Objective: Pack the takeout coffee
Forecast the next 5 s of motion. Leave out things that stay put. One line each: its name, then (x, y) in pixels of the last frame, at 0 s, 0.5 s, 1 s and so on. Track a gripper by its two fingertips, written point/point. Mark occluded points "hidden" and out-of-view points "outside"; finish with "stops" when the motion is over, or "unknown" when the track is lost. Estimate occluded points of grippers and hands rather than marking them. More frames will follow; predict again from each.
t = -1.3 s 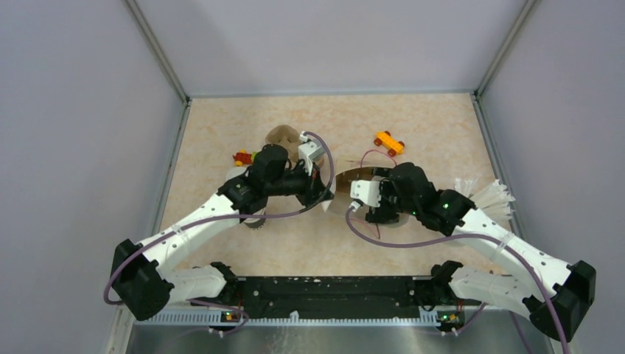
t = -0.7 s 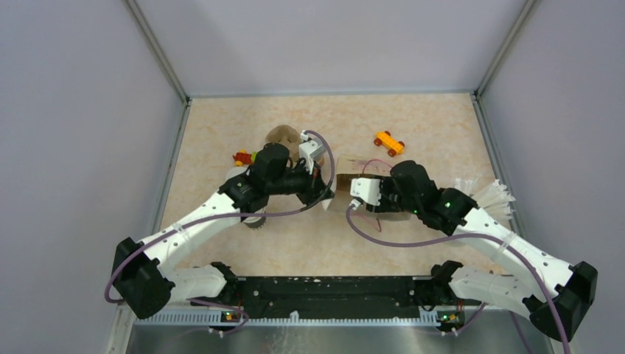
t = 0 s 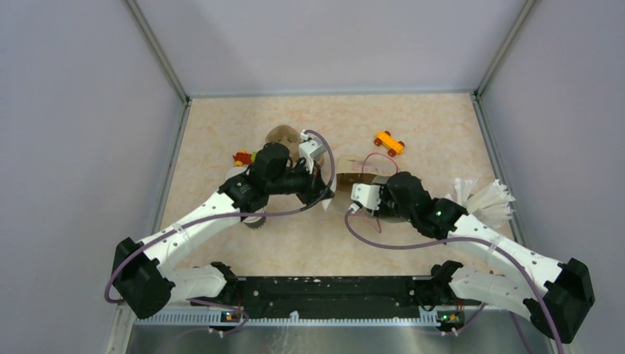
paper bag with pink handles: (368, 191) (368, 191) (369, 190) (368, 185) (370, 183) stops
coffee cup with white lid: (385, 194) (385, 194) hidden (382, 190) (383, 186) (384, 184) stops
robot's left gripper: (334, 194)/(334, 194) (334, 194)/(334, 194) (334, 194)/(334, 194) (337, 182)/(337, 182) (341, 179)/(341, 179) (342, 178)/(342, 178) (334, 166)/(342, 167) (315, 144)/(340, 152) (302, 145)/(327, 156) (298, 148)/(323, 160) (299, 150)/(323, 162)
robot's right gripper: (383, 197)/(384, 190) (383, 196)/(385, 189) (382, 197)/(384, 189) (378, 179)/(381, 171) (388, 165)/(395, 156) (399, 140)/(410, 137) (415, 150)/(426, 153) (437, 180)/(445, 183) (449, 194)/(457, 199) (453, 206)/(462, 210) (451, 204)/(457, 206)

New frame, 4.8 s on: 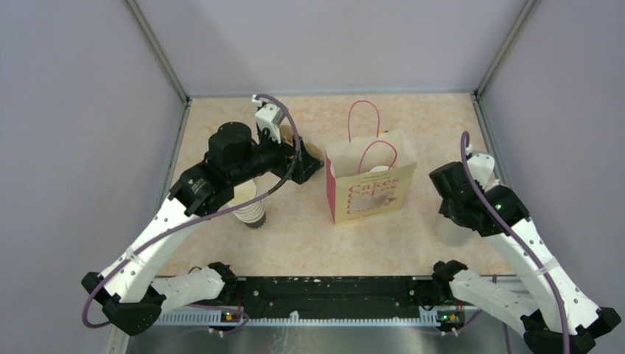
white wrapped straw: hidden hidden (470, 173) (469, 127) (415, 120) (404, 121) (377, 139) hidden hidden hidden hidden
robot's left gripper: (299, 150)/(323, 162) (299, 150)/(323, 162) (299, 150)/(323, 162) (299, 150)/(323, 162) (298, 149)/(323, 161) (298, 149)/(323, 160) (297, 150)/(322, 162) (295, 151)/(320, 163) (292, 142)/(318, 154) (279, 133)/(307, 144) (263, 177)/(287, 187)
robot's right gripper: (451, 204)/(458, 206) (456, 204)/(456, 204) (475, 153)/(475, 153) (482, 113)/(482, 113) (420, 106)/(420, 106) (426, 96)/(426, 96) (399, 122)/(399, 122) (371, 138)/(372, 138) (386, 115)/(407, 123) (413, 146)/(441, 150) (416, 183)/(444, 184)

